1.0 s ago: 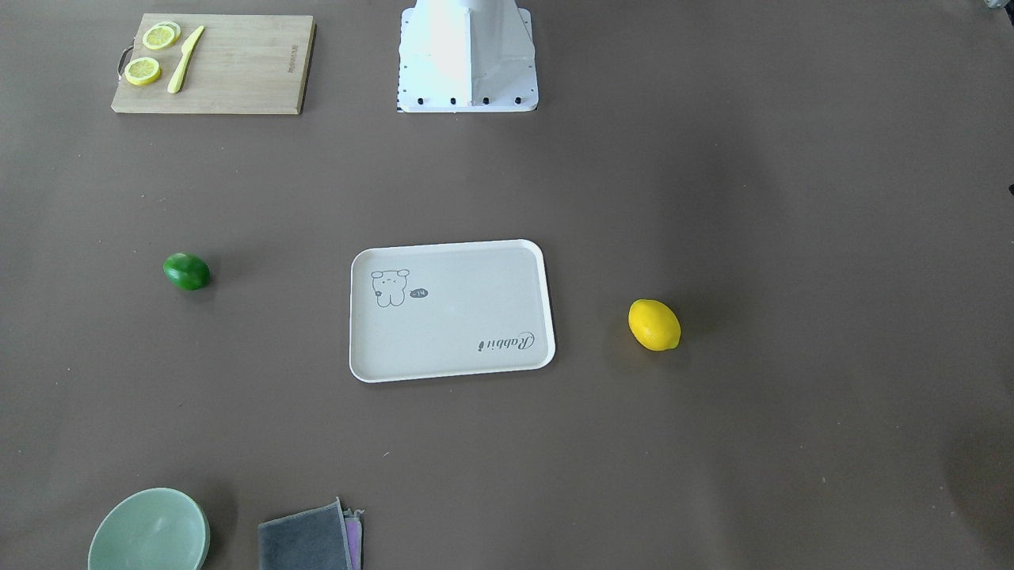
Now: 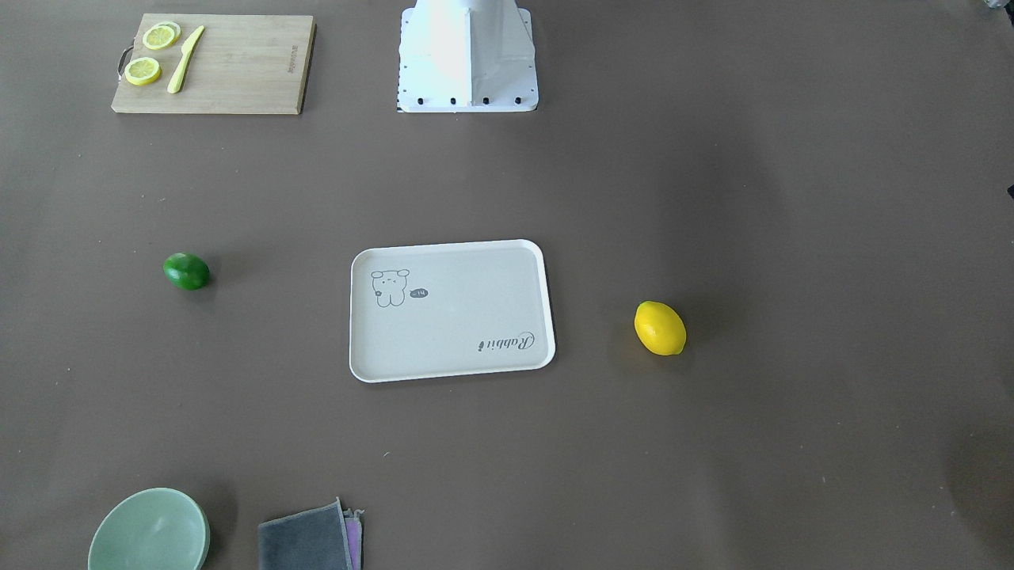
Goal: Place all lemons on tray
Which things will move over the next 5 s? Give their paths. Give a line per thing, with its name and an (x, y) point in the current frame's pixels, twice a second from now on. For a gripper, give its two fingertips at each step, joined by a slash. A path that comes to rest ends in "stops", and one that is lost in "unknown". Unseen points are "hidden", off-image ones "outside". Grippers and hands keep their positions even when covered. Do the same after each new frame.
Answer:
robot's left gripper: outside/(1012, 198) outside/(1011, 196) outside/(1012, 197) outside outside (997, 246)/(940, 238) (823, 269)/(773, 274) (714, 272)/(676, 293) (686, 295)/(650, 320) (678, 305)/(642, 330) (670, 314)/(635, 339)
robot's right gripper: outside outside outside outside outside outside (56, 269)/outside (176, 273)/(116, 300) (220, 268)/(162, 296) (232, 263)/(177, 291) (232, 262)/(178, 287)

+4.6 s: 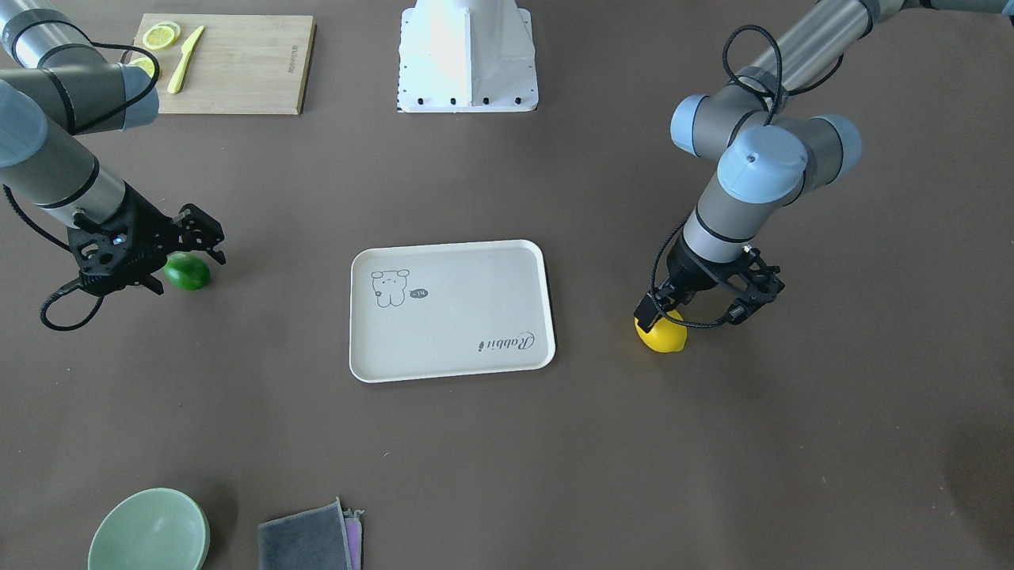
yellow lemon: (661, 326) (656, 329) (650, 331) (633, 334) (611, 336) (548, 320) (527, 325) stops
green lime: (187, 271) (192, 268) (197, 266) (206, 271) (222, 277) (316, 288) (384, 309) (419, 315) (431, 309) (425, 310) (419, 311)
robot's left gripper: (675, 305)/(640, 331) (670, 317)/(635, 342) (662, 326)/(633, 347) (660, 329)/(632, 349) (615, 326)/(583, 342) (545, 309)/(509, 319) (530, 313)/(492, 322) (570, 317)/(516, 328) (740, 308)/(679, 310) (951, 296)/(883, 285) outside/(968, 247)
robot's right gripper: (232, 262)/(177, 289) (234, 261)/(182, 285) (230, 256)/(187, 278) (225, 259)/(194, 275) (260, 272)/(228, 288) (367, 283)/(333, 295) (423, 299)/(386, 310) (432, 298)/(374, 312) (260, 331)/(197, 347) outside outside

